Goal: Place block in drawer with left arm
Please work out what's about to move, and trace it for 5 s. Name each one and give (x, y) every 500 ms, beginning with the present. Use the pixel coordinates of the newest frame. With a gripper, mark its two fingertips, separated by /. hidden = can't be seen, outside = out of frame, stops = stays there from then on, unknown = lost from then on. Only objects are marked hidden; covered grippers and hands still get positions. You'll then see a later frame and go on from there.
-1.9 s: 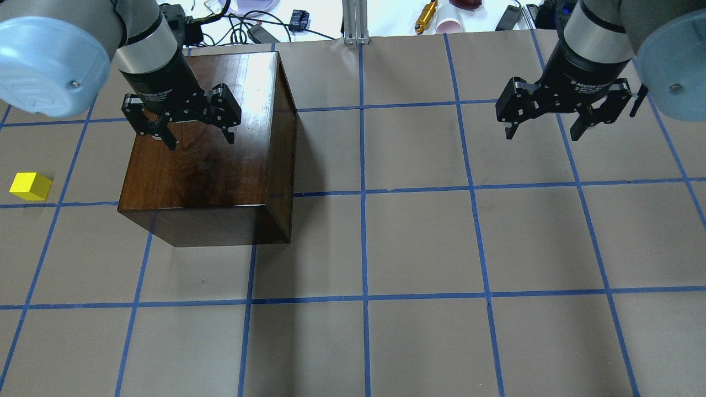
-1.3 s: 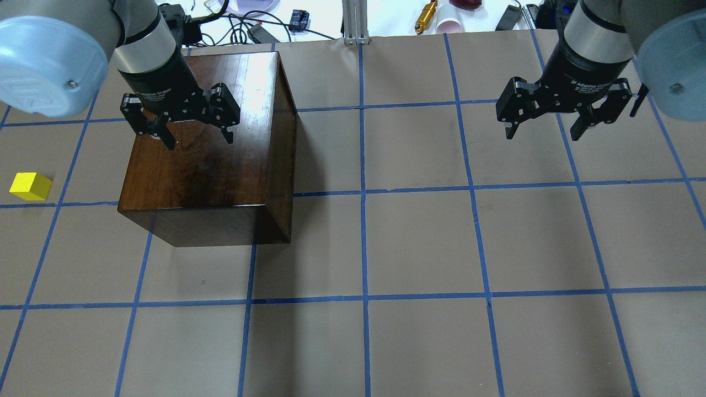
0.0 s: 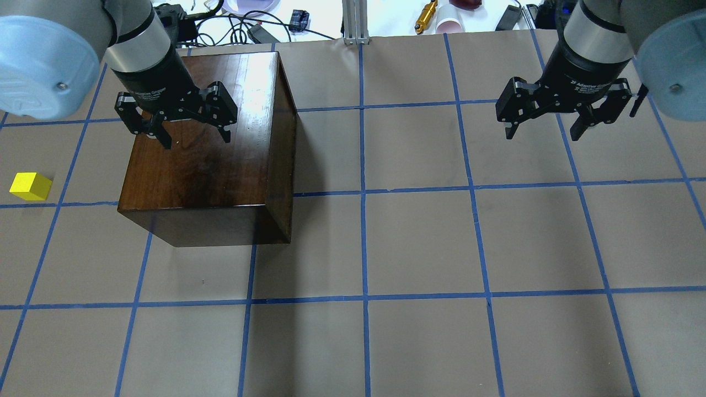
left gripper: (168, 148)/(227, 141) (161, 145)/(220, 138) (132, 134)/(191, 123) (76, 129)/(130, 120) (44, 129)/(92, 123) (47, 133)/(88, 129) (68, 138)/(104, 134) (88, 144)/(120, 136) (100, 150)/(131, 141) (105, 152)/(133, 141) (108, 153)/(134, 141)

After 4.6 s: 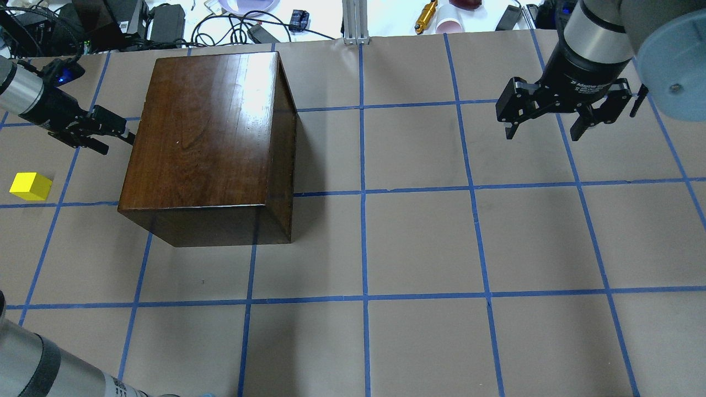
wooden drawer: hidden hidden hidden hidden hidden (199, 147) (195, 147) (191, 147) (188, 147) (185, 147) (181, 147)
left gripper: (106, 152)/(134, 141) (109, 153)/(134, 141) (111, 154)/(135, 140) (113, 154)/(135, 140) (113, 153)/(135, 139) (113, 152)/(135, 139) (109, 151)/(133, 139) (105, 150)/(131, 139) (101, 147)/(131, 138) (97, 144)/(130, 138) (94, 143)/(128, 140)

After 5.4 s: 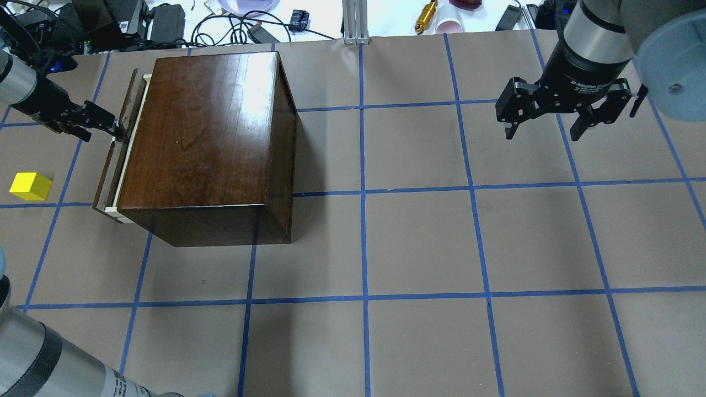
wooden drawer: (176, 148) (173, 148) (170, 148) (165, 148) (161, 148) (156, 148) (150, 149) (147, 149) (143, 149) (140, 149) (137, 149)
left gripper: (88, 139)/(125, 140) (86, 135)/(119, 138) (83, 133)/(116, 138) (79, 132)/(112, 138) (76, 129)/(108, 137) (72, 127)/(103, 135) (67, 126)/(97, 134) (63, 125)/(93, 133) (59, 124)/(89, 132) (57, 124)/(87, 132) (53, 121)/(84, 132)

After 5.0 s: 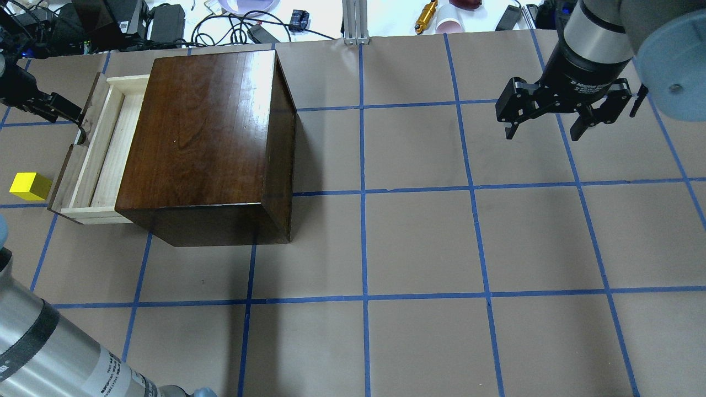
yellow block: (31, 186) (31, 186) (31, 186) (31, 186) (31, 186) (31, 186) (31, 186) (31, 186) (25, 177) (13, 159) (0, 140)
left gripper: (53, 121)/(84, 132) (50, 121)/(83, 130) (35, 123)/(69, 128) (4, 130)/(35, 136) (2, 149)/(37, 150) (2, 166)/(41, 164) (6, 171)/(43, 171) (9, 175)/(46, 177) (9, 169)/(41, 172) (4, 152)/(27, 153) (0, 135)/(12, 134)

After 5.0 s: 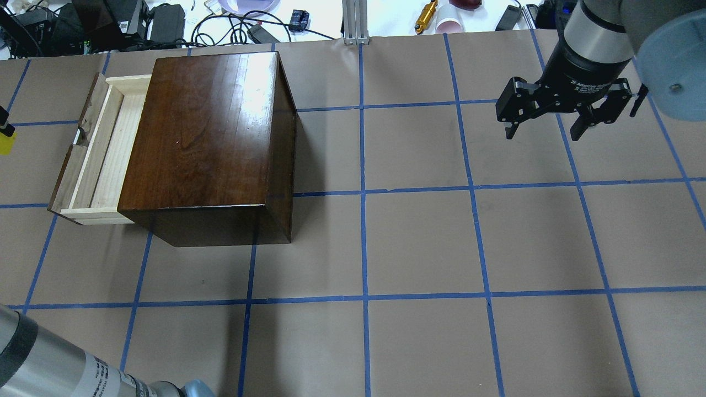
yellow block: (0, 140) (15, 111) (59, 111) (102, 130) (110, 137) (118, 142) stops
left gripper: (0, 135)/(12, 133) (4, 102)/(35, 105) (36, 99)/(79, 104) (81, 120)/(120, 122) (90, 126)/(128, 129) (99, 131)/(135, 131) (93, 131)/(134, 125) (86, 125)/(129, 119) (112, 112)/(160, 106) (138, 99)/(191, 94) (165, 115)/(220, 113)

